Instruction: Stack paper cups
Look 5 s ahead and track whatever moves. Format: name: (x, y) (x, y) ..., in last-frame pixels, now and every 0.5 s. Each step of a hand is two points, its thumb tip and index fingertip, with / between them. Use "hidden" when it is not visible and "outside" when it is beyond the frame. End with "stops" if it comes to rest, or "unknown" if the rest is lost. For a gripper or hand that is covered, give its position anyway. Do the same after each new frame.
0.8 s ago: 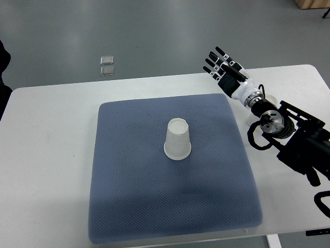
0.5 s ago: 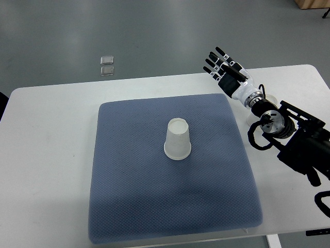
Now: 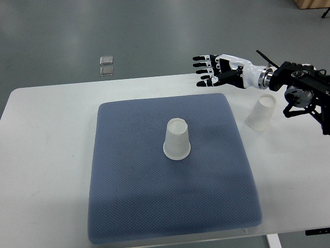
white paper cup: (261, 113) (261, 113) (261, 113) (261, 113) (261, 113) (261, 113) (261, 113) (264, 100) (269, 79) (254, 61) (208, 62)
black and white robot hand: (197, 84)/(193, 59) (282, 82)/(253, 61) (288, 60)/(258, 37) (287, 77)/(262, 53) (277, 101)/(259, 78) (271, 112)/(257, 89) (272, 116)/(260, 95) (276, 101)/(265, 82) (282, 76)/(270, 59) (269, 57)/(253, 38) (223, 57)/(204, 37)

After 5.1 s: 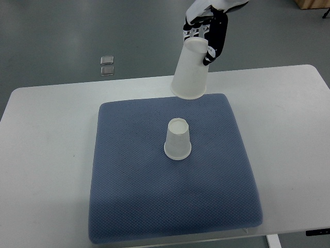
white paper cup: (191, 69) (175, 89) (170, 100) (172, 106) (175, 111) (176, 114) (177, 117) (177, 121) (179, 125) (177, 137) (177, 137)
black and white robot hand: (205, 64)/(185, 42) (187, 84)/(167, 64) (181, 96)/(162, 77) (183, 102)/(165, 84) (186, 107)/(168, 89) (187, 110)/(170, 92) (188, 114)/(170, 96) (188, 118)/(170, 101) (190, 123)/(170, 106) (189, 122)/(170, 108) (166, 62)/(159, 39)

